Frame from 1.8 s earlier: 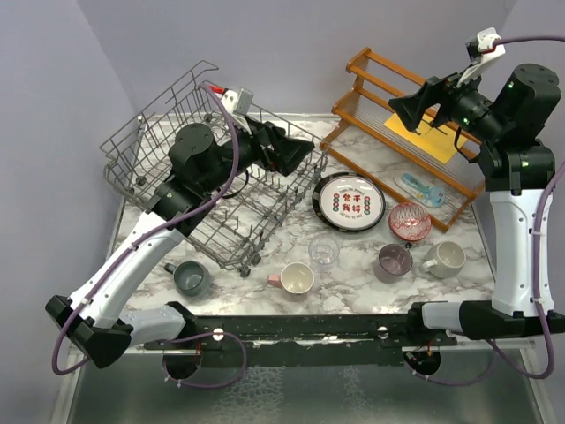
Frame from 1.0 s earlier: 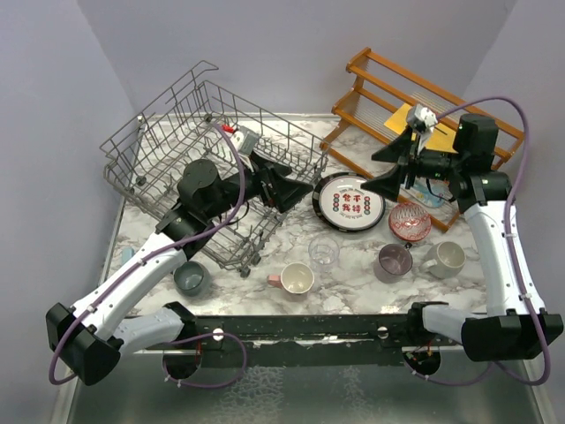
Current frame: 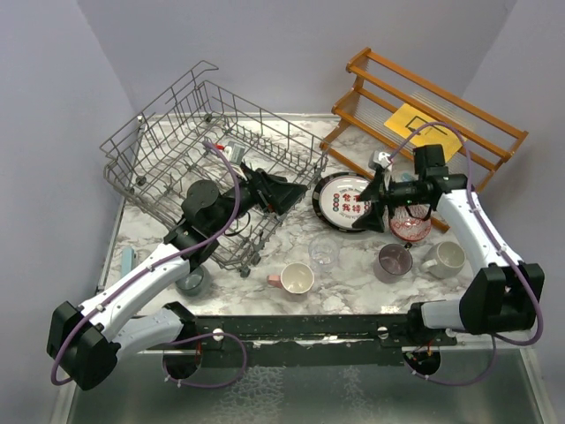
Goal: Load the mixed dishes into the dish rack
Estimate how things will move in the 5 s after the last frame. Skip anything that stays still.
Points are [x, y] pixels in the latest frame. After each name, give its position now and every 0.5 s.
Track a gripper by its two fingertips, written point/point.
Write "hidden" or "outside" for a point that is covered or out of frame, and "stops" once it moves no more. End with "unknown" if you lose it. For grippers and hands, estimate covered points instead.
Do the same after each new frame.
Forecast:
clear glass tumbler: [324, 253] [326, 251] [328, 250] [332, 243] [339, 227] [345, 208] [347, 176] [350, 147] [350, 143] [350, 139] [349, 145]
robot's left gripper: [288, 179]/[306, 186] [287, 179]/[306, 185] [287, 178]/[305, 185] [279, 175]/[300, 183] [279, 178]/[299, 185] [285, 167]/[300, 169] [281, 129]/[284, 121] [313, 143]/[312, 129] [327, 150]/[327, 137] [324, 155]/[328, 140] [333, 153]/[336, 138]
robot's right gripper: [352, 225]/[357, 199] [331, 250]/[335, 225] [330, 246]/[335, 230] [335, 240]/[337, 235] [339, 233]/[340, 231] [350, 187]/[351, 186] [353, 158]/[353, 158] [354, 145]/[353, 146] [354, 140]/[353, 141] [355, 139]/[354, 140] [350, 144]/[349, 146]

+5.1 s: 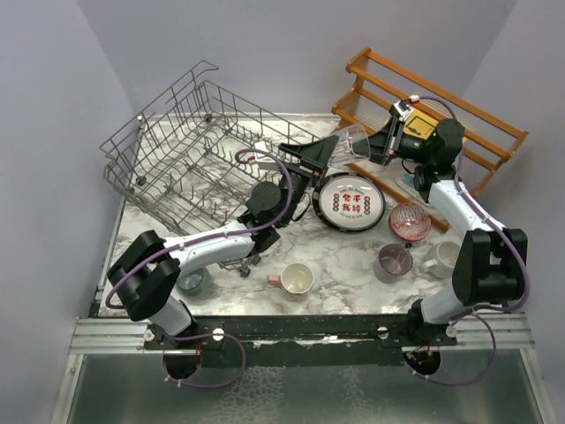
clear glass tumbler: [349, 146] [347, 148] [332, 151] [271, 137] [234, 117] [212, 106] stops
robot's left gripper: [333, 152]/[337, 137] [337, 149]/[339, 137] [319, 153]/[323, 142] [254, 138]/[262, 125] [198, 110]/[218, 100] [194, 103]/[215, 99] [195, 107]/[215, 103] [194, 109]/[214, 105] [191, 107]/[210, 101] [190, 106]/[212, 99] [188, 102]/[212, 95]
robot's right gripper: [349, 146]/[349, 147] [346, 148]/[346, 150] [348, 148]/[345, 157] [349, 175]/[353, 160] [347, 201]/[352, 179] [347, 204]/[352, 181] stops

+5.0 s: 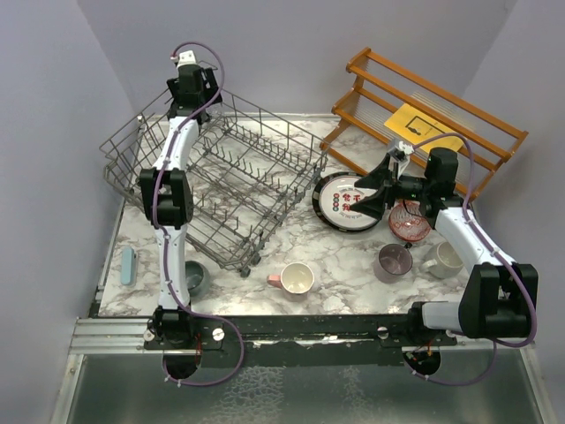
pink mug: [295, 279] [295, 279] [295, 279] [295, 279] [295, 279] [295, 279] [295, 279] [295, 279] [306, 273] [329, 229] [337, 169]
robot's left gripper: [186, 100]/[210, 92] [182, 97]/[208, 89] [196, 128]/[221, 121] [221, 170]/[236, 169] [283, 200]/[294, 212] [253, 177]/[279, 184] [225, 172]/[257, 173] [217, 172]/[250, 173] [216, 180]/[248, 180] [253, 170]/[272, 167] [282, 171]/[282, 159]
robot's right gripper: [350, 205]/[355, 184] [351, 208]/[354, 185] [352, 215]/[353, 188] [357, 224]/[357, 190] [358, 234]/[355, 199] [325, 268]/[309, 233] [303, 279]/[290, 247] [298, 273]/[293, 258] [300, 265]/[299, 262] [330, 214]/[330, 211] [348, 150]/[349, 146]

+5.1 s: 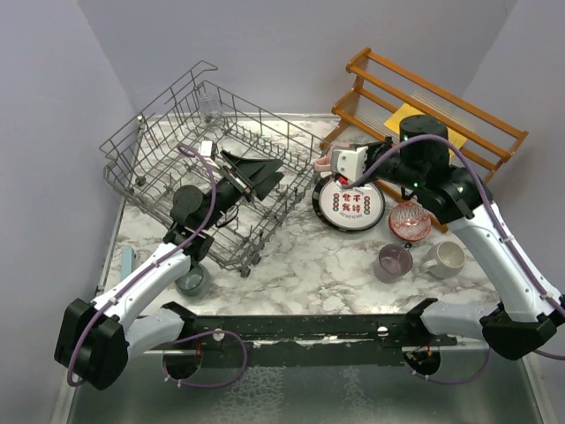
pink mug: [338, 161] [338, 169] [329, 180] [329, 183] [332, 185] [315, 185] [278, 157] [233, 121] [210, 99] [209, 102] [199, 109]
robot's left gripper: [283, 172]/[282, 160] [299, 184]/[295, 176] [313, 198]/[306, 193] [332, 209]/[329, 206] [333, 214]/[333, 213] [321, 211]/[320, 210] [290, 181]/[290, 181] [245, 144]/[248, 143] [209, 119]/[212, 119] [202, 122]/[205, 122] [188, 128]/[191, 128]
robot's right gripper: [349, 149]/[350, 146] [350, 163]/[350, 161] [339, 180]/[339, 178] [336, 188]/[336, 187] [340, 194]/[340, 193] [348, 204]/[351, 197] [340, 183]/[351, 145] [327, 205]/[336, 170] [337, 218]/[345, 190] stops

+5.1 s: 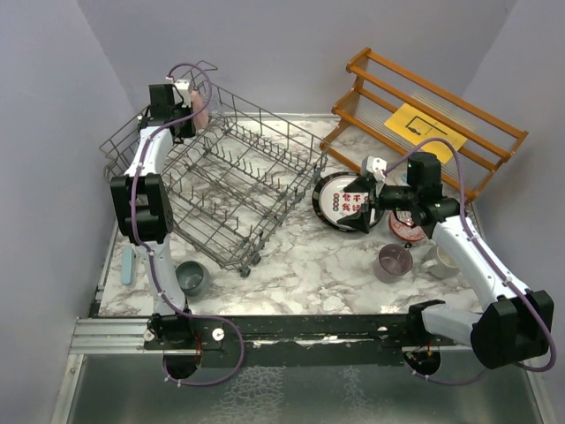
mauve mug with black handle: [393, 263] [393, 263] [393, 263] [393, 263] [393, 263] [393, 263] [393, 263] [393, 263] [393, 263] [393, 263] [376, 246]
robot's left gripper: [189, 129]/[193, 130] [191, 133]/[194, 133] [190, 137]/[193, 137] [188, 135]/[196, 135] [174, 125]/[190, 124] [179, 142]/[201, 136] [244, 184]/[257, 188] [299, 220]/[310, 232] [294, 212]/[305, 226] stops
robot's right gripper: [338, 220]/[344, 190] [338, 219]/[345, 189] [339, 219]/[346, 189] [339, 219]/[345, 189] [339, 220]/[345, 189] [341, 235]/[339, 203] [350, 242]/[348, 207] [372, 249]/[367, 215] [389, 260]/[375, 235] [386, 261]/[377, 248] [379, 256]/[377, 253]

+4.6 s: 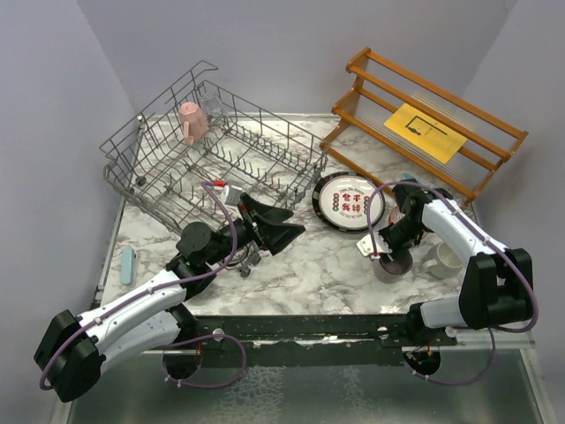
mauve mug with black handle: [393, 263] [372, 242] [351, 221] [336, 173] [340, 173] [340, 174] [340, 174] [340, 171] [338, 172] [325, 172] [298, 165]
robot's left gripper: [294, 212]/[305, 226] [292, 210]/[303, 226] [290, 201]/[298, 224] [297, 199]/[296, 222] [327, 200]/[331, 215] [359, 199]/[366, 207] [356, 191]/[361, 195] [359, 188]/[361, 190] [359, 188]/[360, 189] [347, 190]/[348, 191] [325, 189]/[327, 190]
robot's right gripper: [384, 259]/[377, 250] [376, 250]/[374, 247] [347, 208]/[347, 204] [334, 164]/[334, 162] [335, 167]/[334, 167] [335, 170]/[334, 169] [335, 169]/[334, 169] [335, 168]/[334, 168] [336, 168]/[335, 168] [342, 174]/[337, 170] [352, 180]/[347, 168]

